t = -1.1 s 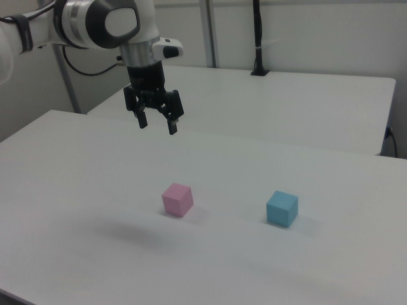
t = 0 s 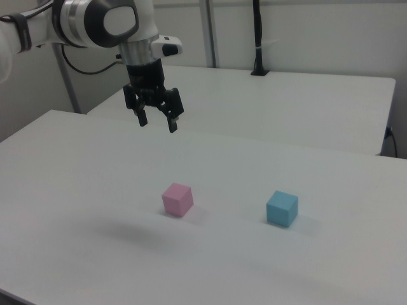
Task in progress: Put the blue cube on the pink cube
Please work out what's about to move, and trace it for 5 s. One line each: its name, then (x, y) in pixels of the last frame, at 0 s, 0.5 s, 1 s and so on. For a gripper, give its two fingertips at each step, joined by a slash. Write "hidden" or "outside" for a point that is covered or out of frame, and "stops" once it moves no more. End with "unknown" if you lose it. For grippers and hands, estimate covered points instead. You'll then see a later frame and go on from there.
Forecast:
blue cube: (282, 209) (282, 209) (282, 209) (282, 209) (282, 208) (282, 207) (283, 206) (283, 204) (283, 202) (279, 195) (231, 180)
gripper: (174, 131)/(147, 126) (204, 133)/(178, 128) (267, 164)/(240, 159) (282, 189)/(254, 184) (297, 214)/(269, 208) (298, 214)/(270, 208) (290, 200)/(263, 193) (286, 202)/(260, 193) (293, 206)/(268, 194) (290, 197)/(274, 189) (228, 150)/(211, 144)

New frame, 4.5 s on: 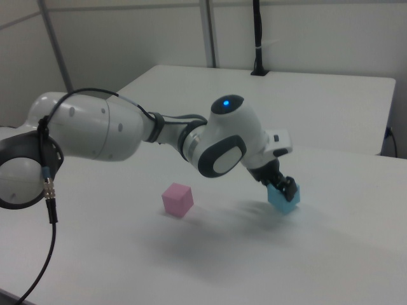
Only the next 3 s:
blue cube: (284, 196) (236, 182) (188, 167) (177, 173) (176, 180) stops
gripper: (291, 200)/(274, 193) (236, 152)/(219, 146) (187, 163)/(170, 159) (185, 182)/(168, 179) (189, 185)/(164, 180) (173, 179)/(146, 171) (146, 152)/(119, 146)

